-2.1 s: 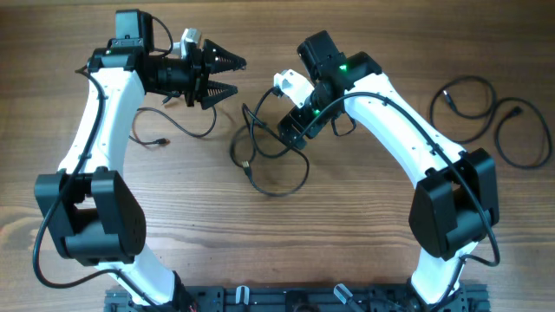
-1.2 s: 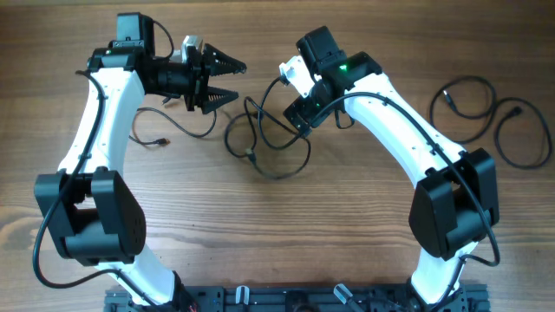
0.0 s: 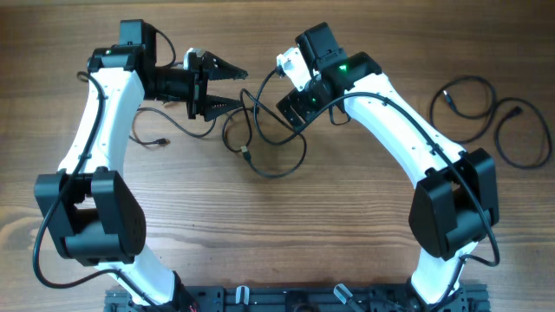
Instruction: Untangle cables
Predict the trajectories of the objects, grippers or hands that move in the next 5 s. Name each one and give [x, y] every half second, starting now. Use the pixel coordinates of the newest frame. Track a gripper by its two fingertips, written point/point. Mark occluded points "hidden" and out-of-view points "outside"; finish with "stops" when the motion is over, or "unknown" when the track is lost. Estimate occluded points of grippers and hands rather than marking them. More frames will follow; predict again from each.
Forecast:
black USB cable: [263, 138] [262, 140] [261, 143] [254, 147] [250, 152] [253, 148] [251, 142] [248, 134] [250, 118] [253, 102] [230, 87]
robot's left gripper: [242, 101]/[246, 74] [242, 100]/[246, 73] [243, 105]/[247, 72] [243, 104]/[247, 73] [243, 102]/[246, 76] [247, 107]/[251, 78] [247, 104]/[250, 80] [249, 92]/[249, 92] [249, 90]/[249, 90] [210, 73]/[210, 73] [160, 64]/[160, 63]
robot's right gripper: [284, 114]/[313, 88] [273, 119]/[301, 94] [271, 120]/[299, 95] [264, 127]/[290, 100] [262, 129]/[287, 100] [260, 118]/[287, 90] [258, 119]/[285, 92] [268, 121]/[296, 94] [298, 124]/[328, 96] [319, 111]/[356, 95] [350, 105]/[389, 89]

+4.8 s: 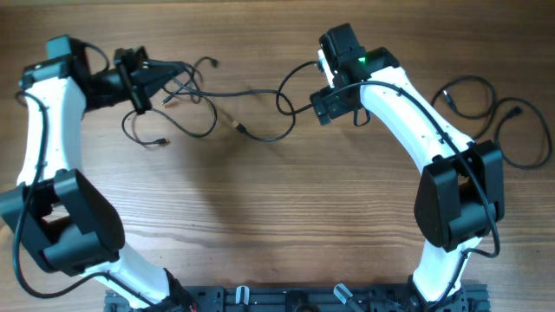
black USB cable: [238, 99] [219, 73] [178, 88] [161, 124] [218, 129] [256, 126] [263, 125] stops
robot's left gripper: [183, 66]/[182, 65] [137, 64]/[136, 64] [114, 67]/[114, 66] [156, 75]/[156, 75] [239, 96]/[240, 92] [219, 104]/[244, 75] [178, 103]/[182, 99] [170, 111]/[170, 111] [148, 116]/[156, 108] [141, 124]/[164, 99] [140, 126]/[168, 97]
robot's right gripper: [325, 111]/[362, 95] [383, 94]/[425, 84] [423, 91]/[468, 88] [395, 90]/[436, 90] [367, 90]/[400, 94] [356, 91]/[387, 98] [309, 96]/[326, 97] [265, 94]/[282, 89] [240, 120]/[251, 92] [242, 128]/[248, 94] [237, 135]/[241, 105]

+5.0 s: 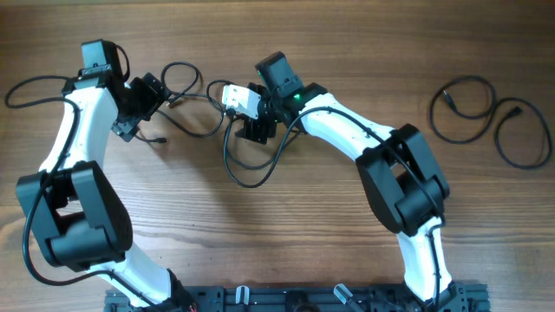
black USB cable: [263, 125] [263, 125] [251, 133] [245, 127] [238, 120] [311, 130] [384, 141] [411, 145] stops
robot's left gripper: [140, 126]/[168, 97] [141, 125]/[168, 97] [141, 125]/[169, 96] [141, 125]/[169, 96] [141, 125]/[169, 96] [141, 125]/[169, 96] [141, 125]/[169, 96] [141, 125]/[169, 96] [151, 118]/[165, 102] [167, 109]/[167, 109] [165, 102]/[180, 91]
robot's right gripper: [237, 135]/[241, 105] [233, 138]/[239, 109] [235, 125]/[235, 124] [222, 90]/[222, 89] [236, 92]/[236, 91] [362, 74]/[363, 74] [436, 109]/[438, 109] [415, 112]/[456, 121] [365, 90]/[398, 102] [319, 102]/[350, 117] [281, 116]/[317, 126]

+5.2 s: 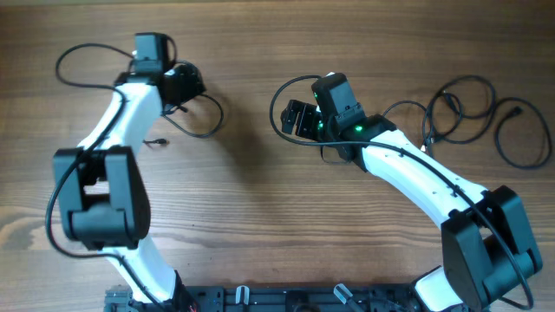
black USB cable: [177, 107] [177, 107] [178, 110] [167, 102] [202, 87] [216, 101] [224, 101] [236, 91] [240, 87] [240, 89] [233, 93]
robot's left gripper: [174, 97]/[200, 82] [165, 82]/[190, 70] [189, 86]/[191, 86] [175, 33]/[175, 33] [184, 25]/[185, 24] [206, 53]/[206, 53] [231, 55]/[231, 55] [238, 70]/[238, 70] [239, 70]/[239, 70] [239, 70]/[239, 70] [215, 58]/[215, 58]
robot's right gripper: [283, 116]/[319, 125] [284, 115]/[319, 124] [283, 114]/[319, 124] [284, 116]/[320, 125] [249, 131]/[276, 121] [250, 128]/[277, 121] [255, 128]/[275, 122] [250, 108]/[282, 98] [255, 84]/[290, 74] [268, 89]/[268, 89] [268, 96]/[274, 93]

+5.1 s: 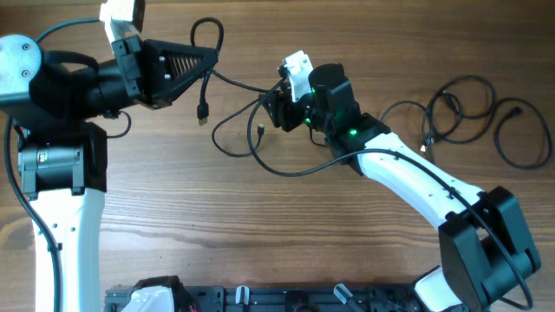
black USB cable: [231, 94] [234, 103] [252, 109] [287, 101] [317, 85] [369, 84] [421, 98] [425, 126] stops
robot's left gripper: [214, 58]/[214, 57] [215, 61]/[215, 61] [196, 50]/[196, 50] [125, 40]/[125, 40] [164, 56]/[164, 56] [211, 107]/[211, 107] [250, 124]/[250, 124] [251, 127]/[256, 125] [240, 130]/[267, 120] [234, 132]/[274, 118] [234, 132]/[274, 118]
robot's right gripper: [260, 98]/[280, 87] [251, 84]/[268, 72] [278, 89]/[278, 89] [345, 96]/[345, 96] [336, 100]/[337, 100] [395, 35]/[396, 35] [460, 84]/[471, 87] [435, 88]/[480, 102] [419, 88]/[462, 101] stops

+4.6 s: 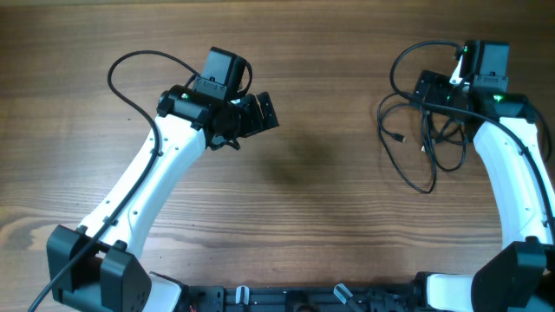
robot's right gripper: [419, 88]/[462, 101] [419, 88]/[462, 101] [419, 88]/[462, 101] [419, 87]/[463, 100] [453, 68]/[506, 84] [452, 68]/[504, 84] [438, 82]/[487, 97] [452, 110]/[503, 123] [462, 133]/[516, 143] [459, 146]/[512, 154] [466, 146]/[521, 153]

